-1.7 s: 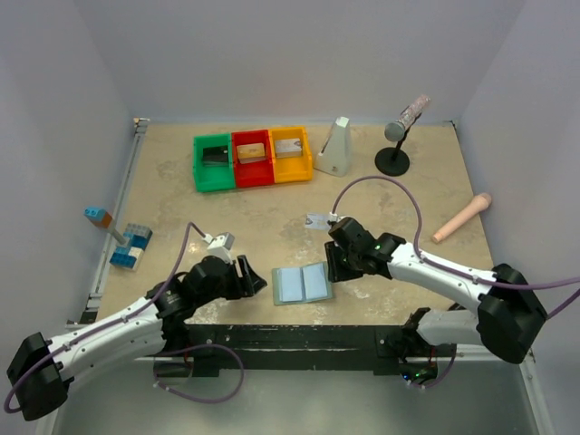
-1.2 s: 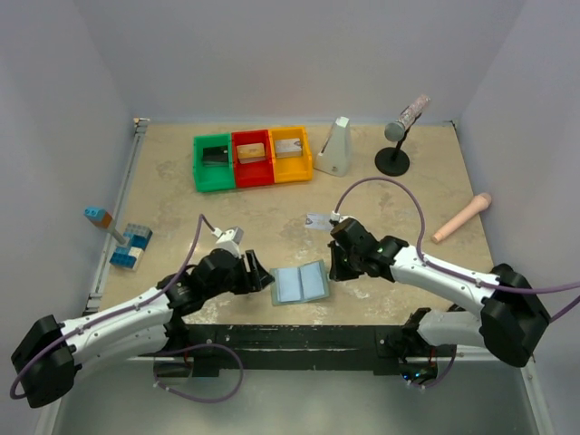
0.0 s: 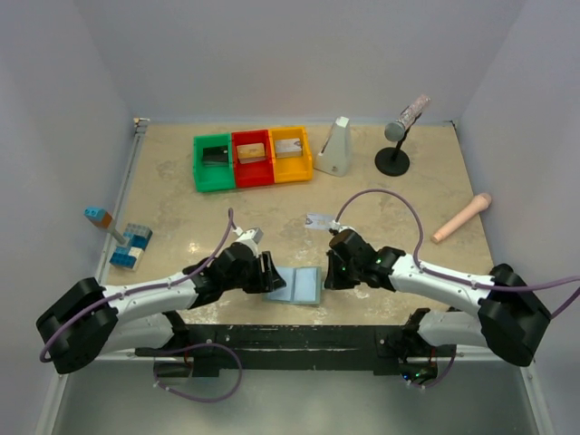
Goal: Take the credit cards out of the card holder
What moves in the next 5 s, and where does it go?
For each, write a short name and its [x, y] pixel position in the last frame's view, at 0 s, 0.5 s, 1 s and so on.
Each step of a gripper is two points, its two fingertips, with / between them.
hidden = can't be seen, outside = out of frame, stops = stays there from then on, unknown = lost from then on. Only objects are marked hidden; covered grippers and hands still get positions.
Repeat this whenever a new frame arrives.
robot's left gripper: [271, 283]/[284, 283] [277, 282]/[289, 283] [281, 286]/[291, 287] [290, 284]/[300, 287] [301, 286]/[311, 289] [303, 273]/[313, 276] [266, 277]/[276, 278] [261, 282]/[271, 282] [265, 285]/[273, 285] [263, 288]/[268, 288] [263, 280]/[267, 280]
robot's right gripper: [327, 285]/[327, 285] [327, 289]/[327, 289] [326, 289]/[326, 289] [326, 290]/[327, 290] [331, 287]/[339, 287] [334, 281]/[339, 280] [300, 286]/[302, 285] [297, 284]/[300, 284] [296, 273]/[301, 273] [294, 268]/[299, 268] [291, 269]/[297, 269]

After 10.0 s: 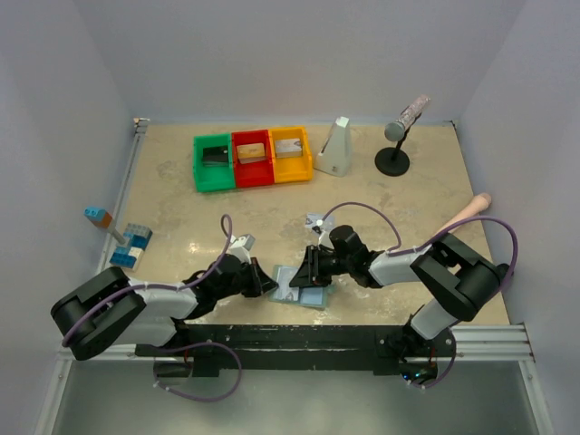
silver credit card: [289, 285] [294, 285] [296, 286] [296, 285] [296, 283] [298, 284] [308, 285] [321, 271] [323, 273] [321, 283] [317, 293]
robot's left gripper: [277, 284]/[277, 284] [281, 283]/[281, 283] [281, 283]/[281, 283] [281, 283]/[281, 283] [279, 283]/[279, 283] [277, 283]/[277, 283] [275, 284]/[275, 284] [270, 284]/[272, 284] [265, 262]/[277, 262] [285, 269]/[288, 277] [298, 273]/[298, 283]
robot's right gripper: [289, 285]/[293, 286] [294, 286]/[298, 287] [299, 288]/[303, 289] [298, 284]/[302, 285] [300, 283]/[302, 283] [304, 283]/[304, 284] [312, 285]/[312, 285] [325, 273]/[325, 273] [336, 262]/[336, 262] [326, 285]/[326, 285] [323, 294]/[323, 294]

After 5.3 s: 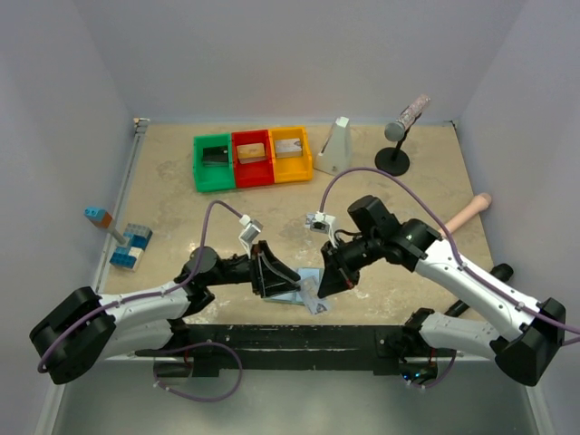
silver credit card: [314, 295] [312, 289] [302, 258] [294, 247] [291, 242] [291, 241] [291, 241] [314, 227] [322, 223] stops
robot's left gripper: [300, 277]/[300, 286] [301, 284]/[301, 284] [287, 255]/[287, 255] [275, 243]/[275, 243] [275, 240]/[275, 240] [276, 240]/[276, 240] [275, 241]/[275, 241] [258, 240]/[260, 237] [249, 262]/[258, 257] [246, 267]/[257, 262] [247, 268]/[257, 263]
robot's right gripper: [319, 294]/[319, 294] [319, 294]/[320, 292] [327, 270]/[335, 263] [313, 257]/[323, 255] [305, 254]/[313, 254] [299, 252]/[303, 251] [300, 251]/[300, 251] [319, 239]/[319, 239] [327, 229]/[327, 229] [323, 226]/[323, 226] [322, 224]/[322, 224]

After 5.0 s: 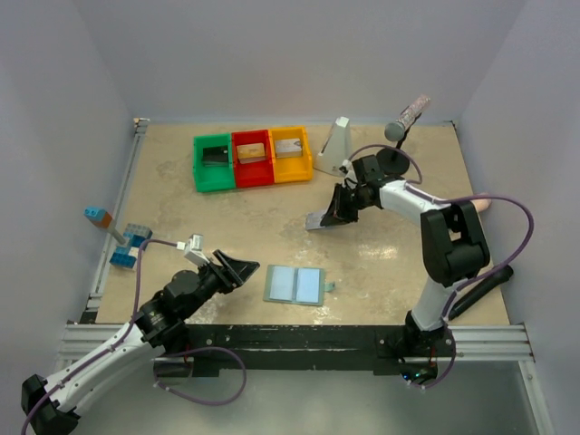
robot's left gripper: [247, 268]/[257, 263] [247, 268]/[258, 264] [247, 268]/[258, 264] [248, 269]/[259, 265] [248, 269]/[259, 265] [249, 269]/[260, 265] [244, 273]/[259, 268] [240, 278]/[259, 274] [243, 281]/[261, 278] [257, 281]/[270, 280] [265, 281]/[279, 280]
robot's right gripper: [322, 224]/[322, 224] [322, 223]/[322, 223] [323, 221]/[324, 221] [322, 220]/[325, 222] [325, 220]/[329, 223] [334, 224]/[337, 227] [330, 234]/[335, 234] [332, 274]/[359, 271] [324, 286]/[346, 284] [332, 286]/[334, 286] [333, 287]/[333, 287]

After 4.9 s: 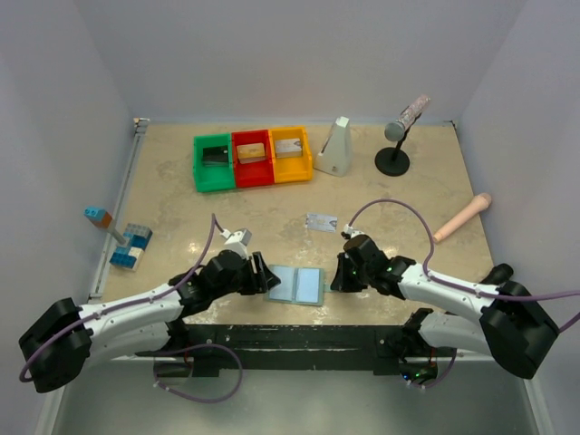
robot's left gripper: [265, 280]/[279, 279] [268, 283]/[282, 282] [271, 284]/[285, 284] [281, 281]/[292, 283] [298, 280]/[309, 283] [301, 278]/[313, 282] [276, 273]/[298, 279] [274, 267]/[300, 273] [282, 276]/[304, 284] stops
robot's right gripper: [333, 287]/[333, 287] [333, 288]/[333, 288] [332, 289]/[332, 289] [331, 288]/[331, 288] [330, 288]/[330, 288] [329, 287]/[329, 287] [326, 287]/[326, 287] [325, 286]/[325, 286] [324, 284]/[325, 284] [322, 282]/[322, 282] [320, 281]/[320, 281]

